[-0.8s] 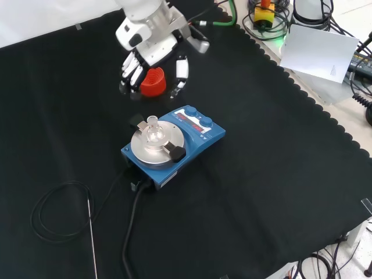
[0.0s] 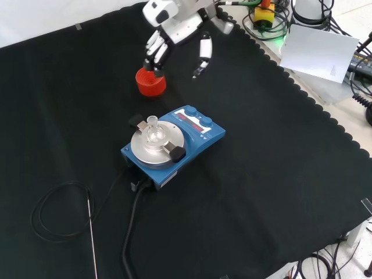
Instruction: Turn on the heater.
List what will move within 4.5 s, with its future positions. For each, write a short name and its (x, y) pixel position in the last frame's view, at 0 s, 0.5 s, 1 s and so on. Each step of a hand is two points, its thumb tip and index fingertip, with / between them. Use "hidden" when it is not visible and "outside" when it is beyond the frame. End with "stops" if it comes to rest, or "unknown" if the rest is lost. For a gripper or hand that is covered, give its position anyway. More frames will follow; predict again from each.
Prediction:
white five-fingered robot hand: (194, 78)/(159, 76) (209, 72)/(176, 76) (222, 70)/(189, 78) (228, 80)/(195, 95) (237, 88)/(205, 108) (237, 92)/(206, 113) (238, 96)/(207, 118) (239, 100)/(208, 122) (238, 100)/(207, 122) (236, 98)/(206, 120)

